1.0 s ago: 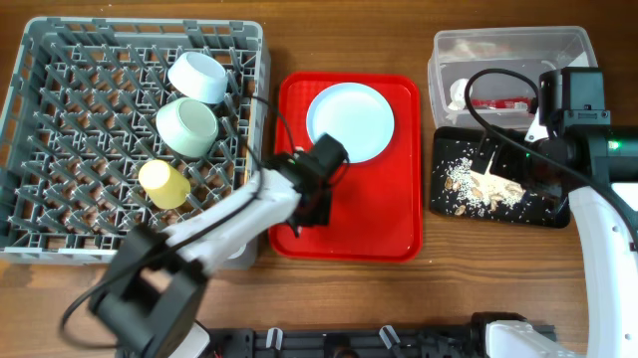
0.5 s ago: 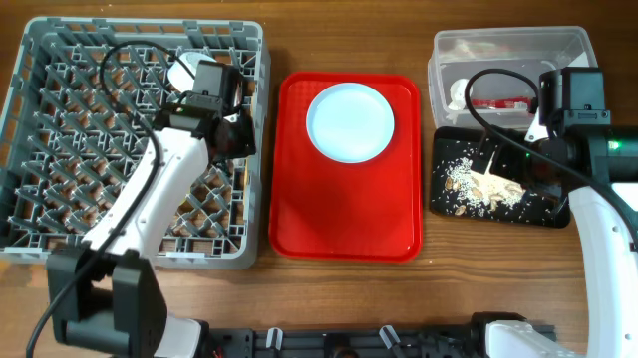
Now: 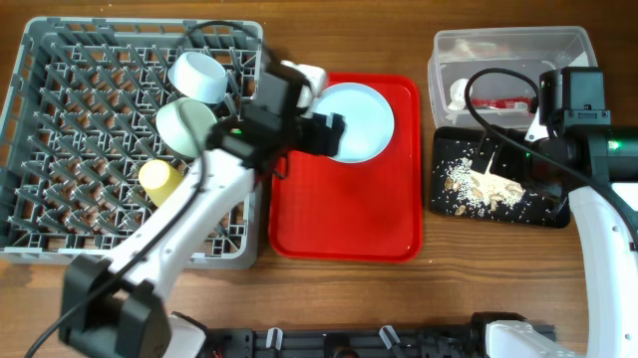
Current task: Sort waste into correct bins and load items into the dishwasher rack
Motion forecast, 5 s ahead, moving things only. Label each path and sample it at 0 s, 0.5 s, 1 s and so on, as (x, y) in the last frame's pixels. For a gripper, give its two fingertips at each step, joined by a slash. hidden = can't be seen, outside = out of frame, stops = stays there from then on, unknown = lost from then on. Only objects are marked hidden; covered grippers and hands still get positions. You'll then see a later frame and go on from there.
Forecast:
light blue plate: (350, 122) (328, 139) (316, 134) (291, 83) (245, 116) (244, 122) stops
robot's left gripper: (294, 115)/(338, 126) (343, 169)/(359, 180) (359, 170)/(359, 170) (277, 76)/(277, 76) (223, 89)/(247, 76) (157, 173)/(201, 147) (154, 197)/(205, 184) (155, 203)/(206, 191) stops
robot's right gripper: (480, 157)/(536, 177) (480, 157)/(536, 177) (480, 157)/(537, 178) (480, 157)/(536, 178) (480, 156)/(536, 177) (416, 115)/(464, 119) (456, 155)/(512, 162) (444, 147)/(496, 155) (461, 174)/(514, 167) (448, 183)/(497, 181) (448, 183)/(497, 181)

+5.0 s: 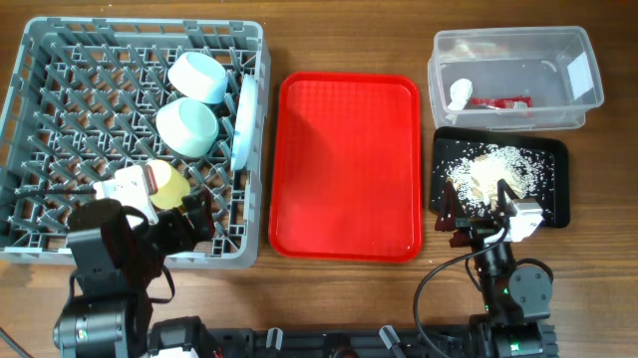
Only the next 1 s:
robot's left gripper: (155, 204)/(207, 192) (163, 181)/(216, 183) (167, 191)/(218, 189)

